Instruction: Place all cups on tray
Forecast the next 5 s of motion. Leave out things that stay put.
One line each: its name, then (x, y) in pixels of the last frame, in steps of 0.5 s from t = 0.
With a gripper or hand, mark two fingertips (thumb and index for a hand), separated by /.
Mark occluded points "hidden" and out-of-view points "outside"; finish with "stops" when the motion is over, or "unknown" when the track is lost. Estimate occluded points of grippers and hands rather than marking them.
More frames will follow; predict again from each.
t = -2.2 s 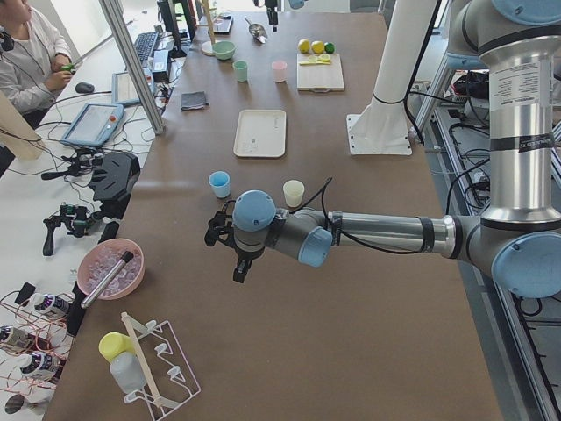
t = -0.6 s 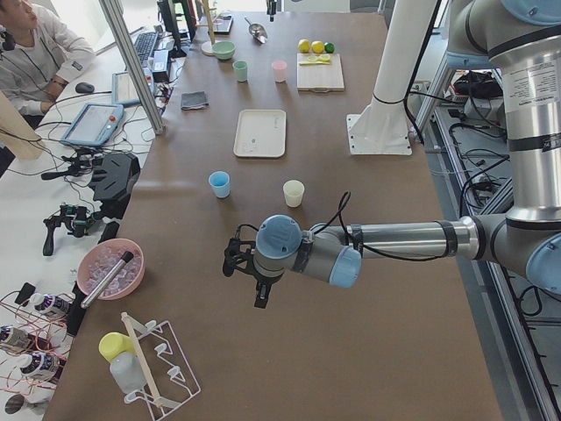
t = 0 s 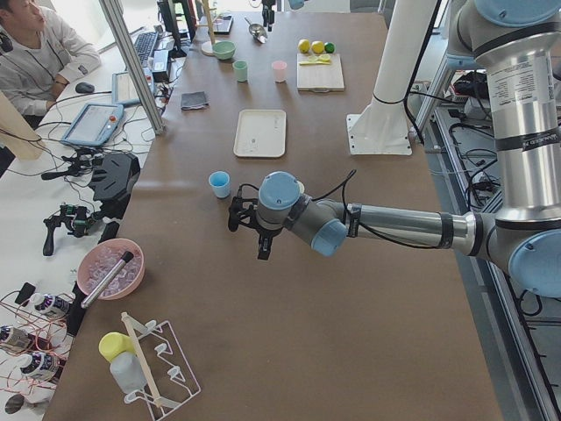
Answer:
pink cup: (280, 71) (280, 71) (280, 71) (280, 71) (279, 73) (277, 76) (276, 89) (277, 104) (278, 111) hidden hidden
cream cup: (294, 193) (294, 193) (294, 193) (294, 193) (294, 193) (294, 193) (293, 192) (292, 190) (285, 176) (274, 150) (270, 143)
robot's left gripper: (261, 253)/(266, 225) (267, 217)/(269, 193) (266, 209)/(268, 185) (267, 207)/(267, 184) (268, 212)/(268, 189) (280, 215)/(280, 194) (290, 208)/(291, 189) (292, 200)/(292, 190) (288, 188)/(288, 187) (274, 156)/(274, 155) (265, 141)/(265, 140)
robot's right gripper: (270, 34)/(266, 30) (274, 59)/(271, 54) (278, 65)/(274, 60) (282, 67)/(279, 62) (281, 69)/(281, 68) (275, 74)/(275, 74) (272, 89)/(272, 89) (275, 106)/(275, 105) (277, 109)/(276, 107) (261, 86)/(259, 80) (247, 65)/(244, 58)

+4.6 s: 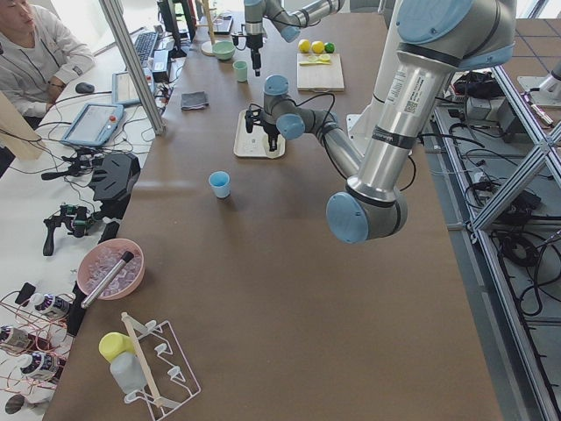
green cup: (240, 71) (240, 71) (240, 71) (240, 71) (240, 72) (243, 80) (250, 94) (256, 109) (259, 116) stops
blue cup: (220, 184) (220, 184) (220, 184) (220, 184) (220, 184) (220, 184) (220, 184) (220, 184) (220, 178) (221, 165) (221, 153)
robot's left gripper: (272, 152)/(272, 152) (265, 139)/(265, 139) (265, 139)/(264, 136) (265, 143)/(264, 128) (261, 144)/(261, 129) (246, 171)/(252, 156) (230, 193)/(236, 176) (221, 197)/(226, 180) (219, 198)/(222, 184) (222, 192)/(223, 188) (220, 168)/(220, 168)
robot's right gripper: (258, 80)/(256, 75) (246, 64)/(243, 57) (246, 65)/(244, 57) (245, 67)/(244, 61) (242, 66)/(242, 66) (239, 73)/(239, 73) (254, 99)/(254, 98) (260, 109)/(260, 108) (259, 111)/(259, 104) (256, 105)/(256, 97) (250, 94)/(250, 87)

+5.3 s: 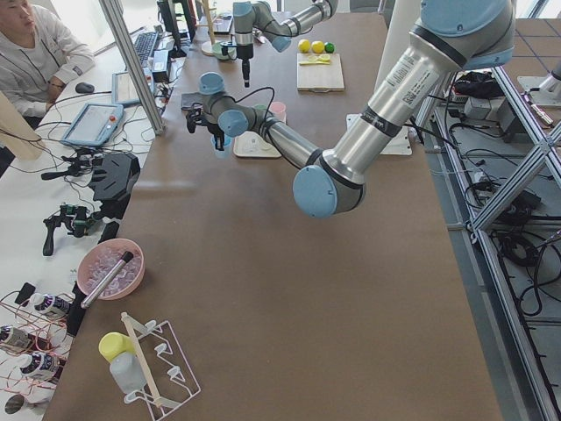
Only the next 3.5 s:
blue cup: (222, 146) (238, 140) hidden hidden hidden hidden hidden (246, 138)
hand in image on the left: (51, 99)/(54, 104) (51, 99)/(54, 104) (51, 99)/(54, 104) (51, 99)/(54, 104) (51, 98)/(55, 104) (53, 93)/(58, 97) (56, 87)/(62, 91) (58, 82)/(65, 85)
hand in image on the right: (49, 93)/(52, 100) (49, 93)/(52, 100) (49, 93)/(52, 100) (49, 93)/(52, 100) (50, 92)/(52, 99) (54, 84)/(59, 90) (59, 77)/(66, 82) (63, 69)/(72, 74)
robot's left gripper: (222, 151)/(222, 150) (240, 140)/(240, 140) (248, 139)/(248, 138) (233, 146)/(234, 134) (215, 197)/(224, 178) (222, 260)/(234, 236) (233, 278)/(242, 252) (238, 284)/(245, 257)
robot's right gripper: (248, 89)/(248, 82) (245, 80)/(244, 73) (244, 78)/(243, 71) (241, 71)/(240, 64) (241, 52)/(240, 45) (252, 34)/(249, 28) (257, 27)/(255, 20) (257, 25)/(255, 17)

